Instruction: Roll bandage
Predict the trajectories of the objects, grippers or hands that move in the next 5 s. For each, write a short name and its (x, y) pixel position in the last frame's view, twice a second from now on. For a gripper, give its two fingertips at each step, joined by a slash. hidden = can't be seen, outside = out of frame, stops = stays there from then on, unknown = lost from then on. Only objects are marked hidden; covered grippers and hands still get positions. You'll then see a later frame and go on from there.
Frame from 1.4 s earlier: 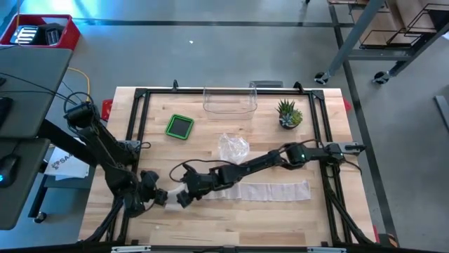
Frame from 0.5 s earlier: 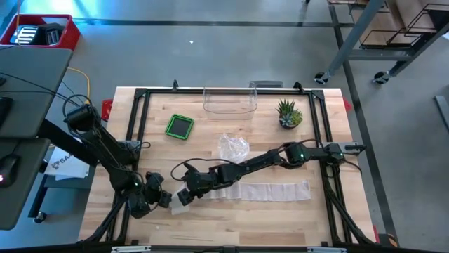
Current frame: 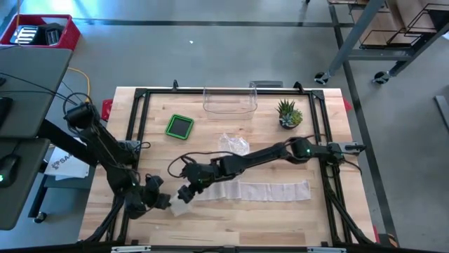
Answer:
robot's left gripper: (170, 205)/(170, 205) (180, 200)/(180, 200) (183, 189)/(183, 189) (181, 181)/(181, 181) (192, 170)/(192, 170) (185, 179)/(185, 179) (181, 183)/(181, 183) (177, 187)/(181, 189) (184, 184)/(189, 189) (206, 175)/(211, 181) (212, 179)/(217, 184)
robot's right gripper: (179, 197)/(185, 192) (201, 190)/(207, 183) (224, 194)/(229, 185) (244, 199)/(247, 193) (251, 198)/(254, 195) (253, 199)/(256, 196) (249, 201)/(252, 197) (249, 202)/(252, 198) (241, 187)/(242, 186) (248, 194)/(248, 194) (259, 196)/(259, 196)

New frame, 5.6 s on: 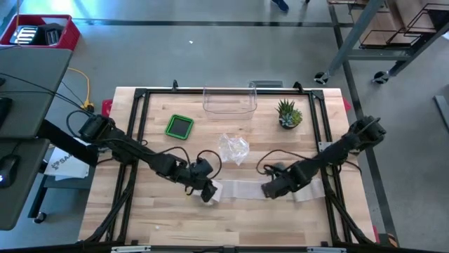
robot's left gripper: (212, 183)/(216, 189) (204, 188)/(208, 197) (212, 187)/(216, 195) (221, 190)/(225, 197) (214, 183)/(219, 190) (209, 178)/(214, 185) (210, 190)/(215, 198) (208, 199)/(210, 200) (210, 204)/(210, 204) (206, 199)/(206, 199) (210, 196)/(210, 196)
robot's right gripper: (277, 188)/(277, 188) (238, 191)/(238, 191) (232, 190)/(232, 190) (234, 189)/(234, 189) (237, 191)/(237, 191) stops

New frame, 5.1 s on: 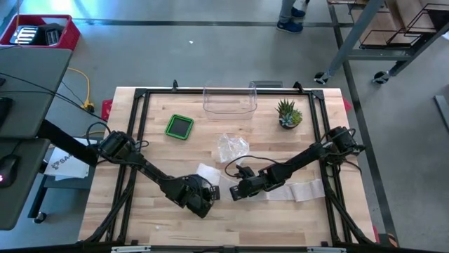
clear plastic wrapper: (234, 148) (234, 148) (227, 145) (221, 142) (218, 140) stops
robot's left gripper: (210, 195)/(210, 195) (204, 193)/(204, 193) (208, 194)/(208, 194) (211, 200)/(211, 200) (209, 194)/(209, 194) (207, 192)/(207, 192) (201, 187)/(201, 187) (201, 182)/(201, 182) (201, 180)/(201, 180) (184, 170)/(184, 170) (202, 174)/(202, 174)
robot's right gripper: (238, 194)/(238, 194) (238, 192)/(238, 192) (223, 167)/(223, 167) (215, 162)/(215, 162) (212, 169)/(212, 169) (212, 175)/(212, 175) (211, 173)/(211, 173) (211, 170)/(211, 170) (217, 156)/(217, 156) (233, 152)/(233, 152) (253, 199)/(253, 199)

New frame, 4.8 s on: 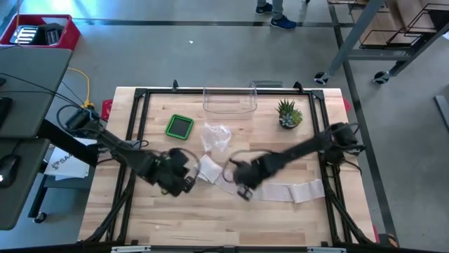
white bandage: (258, 186) (258, 186) (258, 186) (258, 187) (258, 187) (253, 190) (245, 191) (240, 190) stops
robot's left gripper: (188, 169)/(188, 169) (219, 181)/(219, 181) (212, 173)/(212, 173) (213, 174)/(213, 174) (204, 177)/(204, 177) (193, 193)/(193, 193) (176, 189)/(176, 189) (180, 183)/(180, 183) (163, 179)/(163, 179) (152, 190)/(152, 190) (150, 186)/(150, 186)
robot's right gripper: (248, 183)/(248, 183) (262, 203)/(262, 203) (266, 198)/(266, 198) (271, 195)/(271, 195) (268, 192)/(268, 192) (262, 180)/(262, 180) (255, 178)/(255, 178) (252, 173)/(252, 173) (224, 176)/(225, 176) (184, 187)/(191, 184) (174, 188)/(183, 187)

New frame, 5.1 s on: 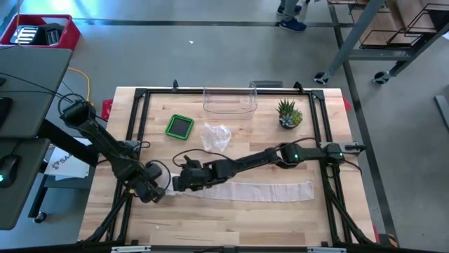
robot's left gripper: (153, 189)/(153, 189) (162, 191)/(162, 191) (154, 183)/(154, 183) (159, 183)/(159, 183) (168, 190)/(168, 190) (170, 190)/(170, 190) (168, 189)/(168, 189) (166, 191)/(166, 191) (164, 191)/(164, 191) stops

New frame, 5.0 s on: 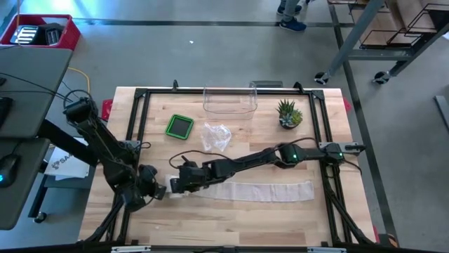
robot's left gripper: (161, 192)/(161, 192) (167, 191)/(167, 191) (168, 189)/(168, 189) (170, 184)/(170, 184) (173, 180)/(178, 182) (171, 193)/(181, 193) (165, 188)/(175, 187) (165, 188)/(175, 188) (166, 188)/(176, 189) (168, 190)/(179, 191) (166, 192)/(177, 191)
robot's right gripper: (175, 189)/(182, 189) (202, 175)/(209, 171) (235, 170)/(241, 164) (267, 183)/(273, 181) (274, 190)/(279, 188) (282, 196)/(286, 192) (278, 198)/(281, 194) (284, 193)/(288, 190) (286, 187)/(291, 182) (284, 187)/(291, 180) (280, 187)/(287, 181)

